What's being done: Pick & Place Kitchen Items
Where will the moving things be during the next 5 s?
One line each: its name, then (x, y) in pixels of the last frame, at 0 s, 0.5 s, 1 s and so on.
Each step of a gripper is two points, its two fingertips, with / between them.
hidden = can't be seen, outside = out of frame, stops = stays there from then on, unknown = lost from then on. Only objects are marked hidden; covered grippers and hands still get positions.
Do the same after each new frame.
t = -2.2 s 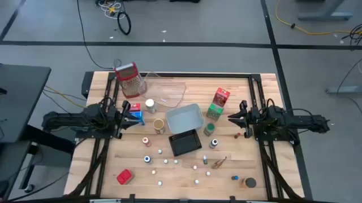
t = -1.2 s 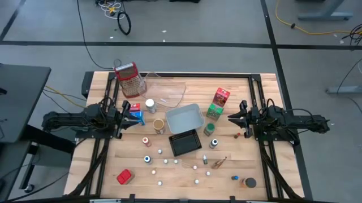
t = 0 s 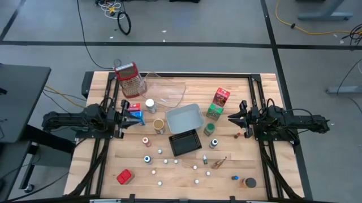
robot's left gripper: (140, 119)/(140, 122) (140, 118)/(139, 120) (139, 117)/(138, 119) (138, 110)/(137, 117) (140, 107)/(139, 114) (138, 103)/(139, 109) (137, 109)/(138, 116) (142, 111)/(143, 118) (139, 108)/(141, 115) (138, 111)/(139, 118) (138, 113)/(139, 120)
robot's right gripper: (228, 119)/(228, 117) (233, 113)/(233, 110) (238, 114)/(238, 110) (239, 119)/(238, 110) (240, 122)/(239, 112) stops

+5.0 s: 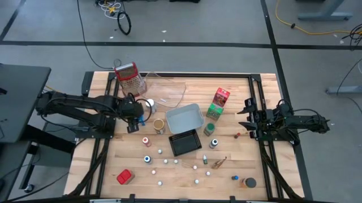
blue carton: (136, 118) (136, 118) (136, 118) (138, 119) (145, 115) (153, 103) (153, 94) (151, 90) (149, 90) stops
robot's left gripper: (138, 113)/(139, 120) (138, 110)/(140, 117) (135, 114)/(136, 121) (136, 118)/(136, 122) (144, 115)/(144, 118) (148, 100)/(149, 104) (150, 87)/(152, 89) (149, 86)/(151, 88) (146, 89)/(148, 91) (144, 88)/(147, 91) (144, 86)/(147, 90)

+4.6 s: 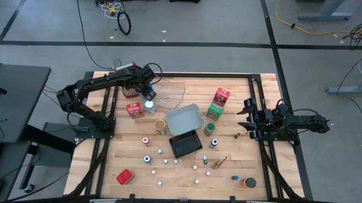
robot's left gripper: (144, 88)/(147, 91) (144, 86)/(147, 90) (143, 85)/(148, 90) (143, 85)/(147, 90) (139, 88)/(142, 95) (137, 95)/(139, 103) (132, 101)/(135, 108) (134, 101)/(137, 109) stops
robot's right gripper: (238, 123)/(236, 114) (238, 123)/(236, 114) (238, 123)/(236, 114) (237, 123)/(236, 114) (237, 123)/(236, 114) (238, 120)/(237, 111) (240, 114)/(240, 105) (238, 109)/(238, 100) (218, 100)/(220, 91) (211, 97)/(216, 85) (210, 98)/(214, 87)

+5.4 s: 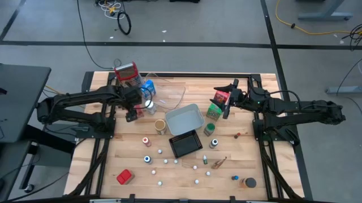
pink carton: (135, 111) (135, 109) (137, 101) (139, 91) (146, 88) (152, 89) (155, 89) (155, 90) (154, 92) stops
robot's left gripper: (133, 102)/(136, 112) (133, 105)/(135, 111) (134, 104)/(135, 107) (134, 89)/(136, 93) (141, 82)/(143, 86) (150, 85)/(152, 88) (153, 83)/(155, 86) (152, 87)/(154, 90) (151, 91)/(153, 93) (150, 90)/(154, 94) (152, 84)/(156, 88)

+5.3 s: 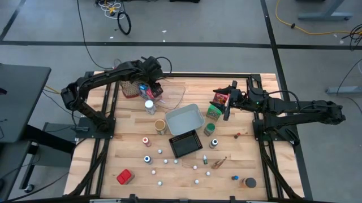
green carton: (214, 112) (214, 112) (214, 112) (214, 112) (214, 112) (212, 111) (206, 100) (198, 98) (190, 96) (184, 93) (179, 96)
robot's left gripper: (156, 82)/(160, 87) (161, 84)/(164, 90) (155, 78)/(158, 84) (155, 75)/(157, 82) (155, 75)/(157, 82) (155, 75)/(158, 82) (154, 75)/(157, 82) (165, 83)/(166, 90) (178, 88)/(178, 96) (178, 86)/(178, 94) (178, 87)/(178, 98)
robot's right gripper: (210, 102)/(213, 91) (210, 104)/(214, 94) (212, 109)/(217, 100) (213, 111)/(218, 103) (215, 111)/(218, 106) (213, 109)/(215, 106) (210, 100)/(212, 96) (201, 102)/(202, 97) (194, 102)/(194, 98) (187, 94)/(188, 89) (182, 96)/(183, 92)

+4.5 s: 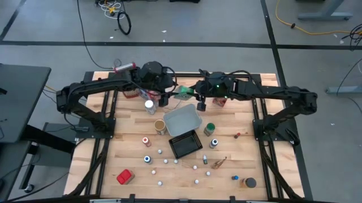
green carton: (184, 93) (179, 96) (178, 95) (177, 96) (174, 93) (165, 86) (159, 84) (159, 88) (156, 89) stops
robot's left gripper: (178, 86)/(178, 94) (178, 87)/(178, 98) (179, 88)/(179, 99) (179, 90)/(179, 95) (171, 89)/(173, 93) (167, 82)/(169, 86) (156, 80)/(159, 84) (158, 84)/(161, 87) (152, 86)/(155, 88) stops

